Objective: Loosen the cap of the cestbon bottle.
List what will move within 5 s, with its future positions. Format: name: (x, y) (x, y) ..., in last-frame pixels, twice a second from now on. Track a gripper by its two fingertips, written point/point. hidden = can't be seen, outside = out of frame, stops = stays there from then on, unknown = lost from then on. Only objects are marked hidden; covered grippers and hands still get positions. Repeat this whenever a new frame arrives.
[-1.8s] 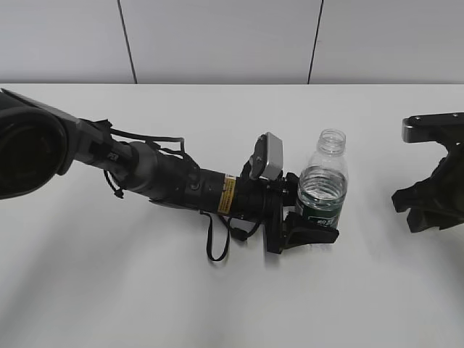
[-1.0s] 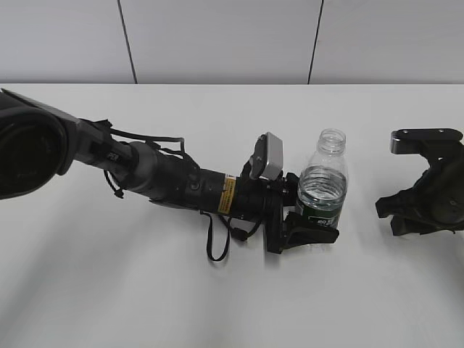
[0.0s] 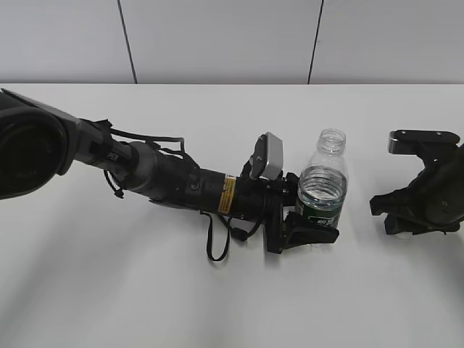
robot's left gripper: (337, 203)/(342, 232) (337, 203)/(342, 232) (336, 202)/(341, 234) (331, 203)/(338, 238) (320, 207)/(323, 242) (294, 184)/(295, 218) (282, 123)/(289, 151) (223, 130)/(239, 156) (175, 141)/(198, 166) (139, 128)/(166, 153) (134, 129)/(159, 157)
robot's right gripper: (388, 237)/(408, 238) (387, 238)/(410, 239) (382, 237)/(418, 238) (388, 207)/(425, 209) (391, 202)/(429, 204) (393, 207)/(431, 208) (405, 204)/(445, 206) (439, 189)/outside outside outside outside

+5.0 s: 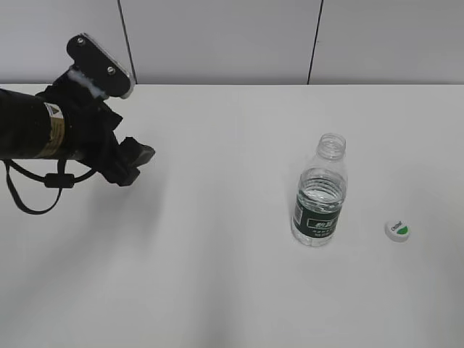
robot's left gripper: (131, 130)/(157, 158) (102, 133)/(130, 160) (58, 165)/(92, 184) (12, 170)/(39, 183) outside outside stops

